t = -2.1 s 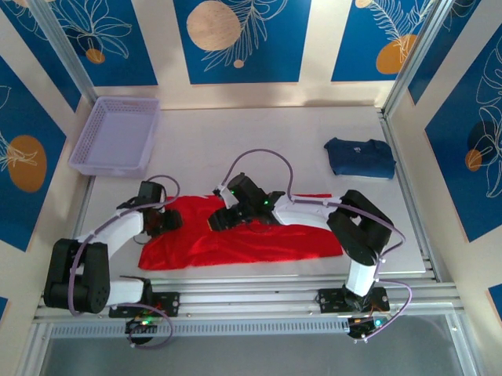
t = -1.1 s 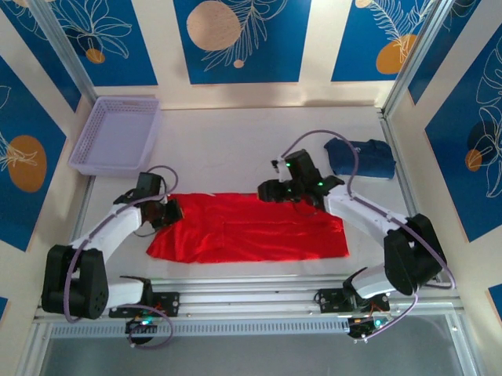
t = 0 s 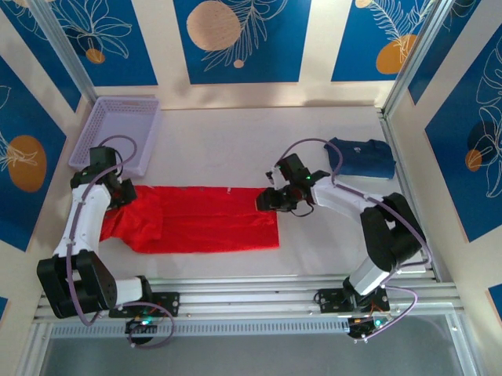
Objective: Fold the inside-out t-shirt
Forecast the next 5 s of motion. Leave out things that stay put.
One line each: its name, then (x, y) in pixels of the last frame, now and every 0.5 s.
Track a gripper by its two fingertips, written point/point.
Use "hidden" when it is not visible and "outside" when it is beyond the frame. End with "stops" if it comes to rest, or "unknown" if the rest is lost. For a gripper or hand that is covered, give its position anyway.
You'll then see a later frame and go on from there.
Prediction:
red t-shirt: (193, 219) (193, 218) (194, 218) (198, 217) (211, 218) (225, 218) (230, 218) (231, 217) (231, 217) (233, 216) (235, 215)
robot's left gripper: (122, 201)/(122, 200) (122, 195)/(123, 195) (127, 192)/(128, 192) (138, 190)/(139, 190) (169, 191)/(169, 191) (221, 197)/(224, 196) (258, 191)/(281, 190) (213, 218)/(236, 219) (245, 232)/(263, 236) (278, 227)/(297, 235) (221, 201)/(242, 203)
robot's right gripper: (259, 207)/(268, 207) (257, 214)/(266, 215) (257, 215)/(265, 215) (255, 215)/(265, 215) (253, 208)/(264, 208) (272, 195)/(282, 196) (290, 195)/(302, 199) (260, 194)/(272, 196) (264, 189)/(267, 190) (270, 181)/(279, 184) (266, 220)/(277, 223)

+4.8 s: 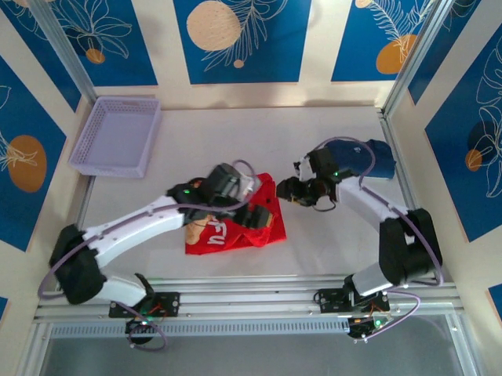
robot's left gripper: (249, 212)/(268, 219) (216, 205)/(237, 206) (215, 207)/(235, 208) (214, 209)/(235, 210) (213, 211)/(234, 212) (210, 214)/(231, 215) (208, 220)/(229, 222) (207, 224)/(228, 226) (204, 235)/(225, 236) (199, 191)/(220, 187) (192, 195)/(211, 189)
robot's right gripper: (276, 196)/(287, 199) (263, 223)/(273, 226) (270, 225)/(270, 225) (264, 224)/(274, 226) (267, 225)/(267, 225) (278, 220)/(278, 220) (285, 216)/(290, 217) (259, 221)/(264, 221) (273, 232)/(279, 232) (263, 213)/(272, 214) (267, 217)/(274, 219)

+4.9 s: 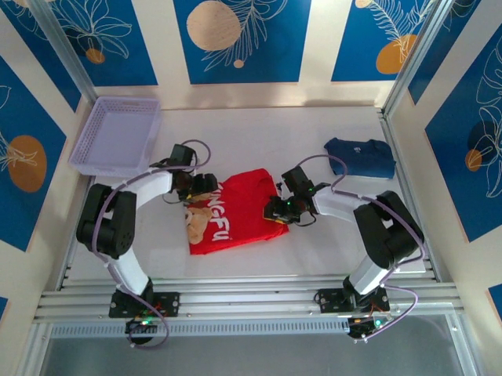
red t-shirt: (235, 211) (237, 210) (246, 215) (246, 215) (246, 215) (246, 214) (251, 200) (255, 151) (258, 120) (257, 158) (256, 196)
robot's left gripper: (194, 192)/(214, 187) (195, 208)/(214, 203) (213, 206)/(233, 203) (212, 174)/(232, 173) (217, 175)/(230, 174) (232, 175)/(235, 175) (230, 166)/(230, 166) (229, 122)/(229, 122) (225, 108)/(225, 108) (224, 189)/(224, 189) (229, 179)/(229, 179)
robot's right gripper: (265, 216)/(272, 218) (266, 201)/(272, 202) (265, 168)/(278, 168) (279, 181)/(294, 187) (271, 185)/(280, 188) (273, 184)/(276, 186) (279, 169)/(280, 170) (278, 130)/(279, 130) (277, 107)/(278, 107) (275, 186)/(275, 186) (277, 178)/(278, 178)

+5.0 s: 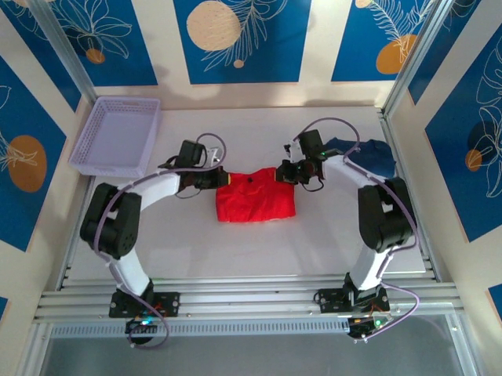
red t-shirt: (256, 196) (259, 189) (262, 186) (266, 185) (265, 185) (265, 185) (263, 181) (281, 164) (314, 147) (334, 145) (355, 143)
robot's left gripper: (229, 180)/(229, 180) (236, 173)/(236, 173) (236, 160)/(237, 160) (242, 164)/(247, 163) (225, 152)/(240, 152) (216, 168)/(231, 167) (215, 171)/(230, 170) (206, 181)/(222, 180) (203, 179)/(219, 178) (208, 184)/(224, 184) (214, 182)/(230, 182)
robot's right gripper: (277, 178)/(278, 178) (283, 179)/(284, 179) (286, 173)/(287, 174) (293, 181)/(300, 184) (298, 174)/(315, 181) (286, 188)/(301, 196) (287, 185)/(292, 188) (296, 168)/(297, 168) (328, 129)/(330, 128) (347, 122)/(348, 122) (373, 126)/(375, 126)

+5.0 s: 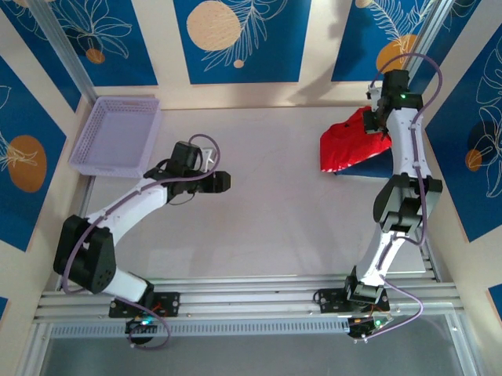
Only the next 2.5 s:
red t-shirt: (355, 143) (358, 149) (361, 154) stops
robot's left gripper: (214, 182)/(230, 182) (219, 187)/(234, 187) (210, 181)/(228, 182) (145, 184)/(176, 181) (137, 193)/(166, 190) (148, 183)/(176, 184)
robot's right gripper: (374, 126)/(375, 126) (377, 141)/(391, 137) (352, 130)/(374, 129) (309, 168)/(338, 166) (316, 186)/(344, 185) (314, 178)/(341, 175)

